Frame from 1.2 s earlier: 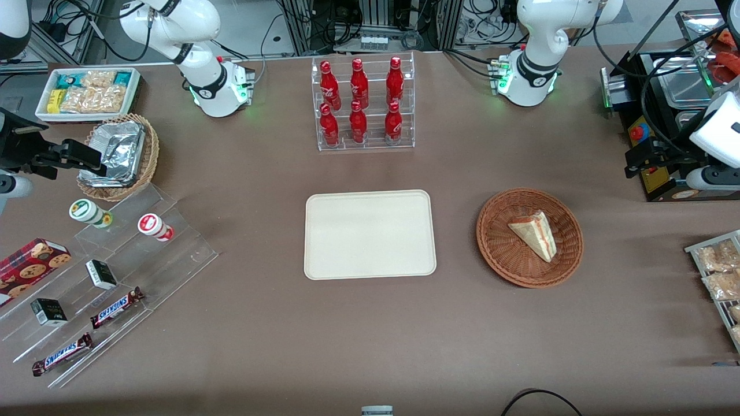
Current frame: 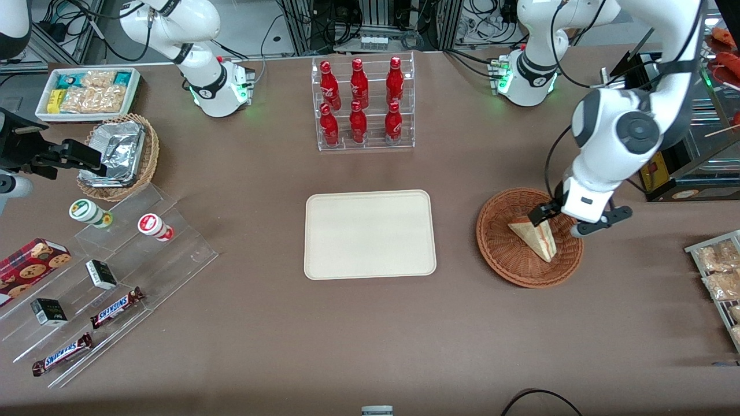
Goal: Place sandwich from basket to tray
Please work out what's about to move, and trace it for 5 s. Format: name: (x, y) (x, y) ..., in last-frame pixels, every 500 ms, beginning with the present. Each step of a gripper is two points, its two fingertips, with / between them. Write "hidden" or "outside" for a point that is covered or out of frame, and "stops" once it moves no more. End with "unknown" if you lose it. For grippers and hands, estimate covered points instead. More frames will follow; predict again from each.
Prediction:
triangular sandwich: (534, 235) (534, 235) (534, 233) (533, 228) (455, 218) (414, 224) (378, 232) (367, 235) stops
gripper: (537, 224)/(568, 212) (525, 231)/(550, 215) (525, 234)/(541, 224) (533, 218)/(541, 214) (446, 197)/(454, 195) (380, 208)/(386, 208) (365, 221)/(371, 221) (361, 225)/(376, 226) (355, 221)/(388, 220) (401, 221)/(439, 212) (510, 198)/(555, 190)

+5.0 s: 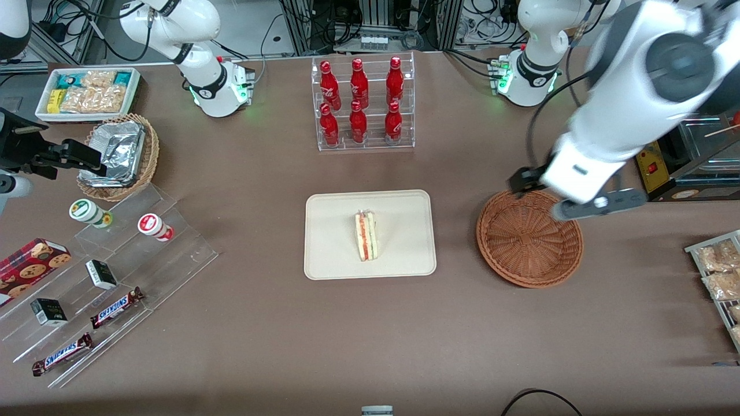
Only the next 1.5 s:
gripper: (520, 195)/(565, 187) (592, 167)/(639, 166) (624, 152)/(671, 152) (624, 164)/(674, 164)

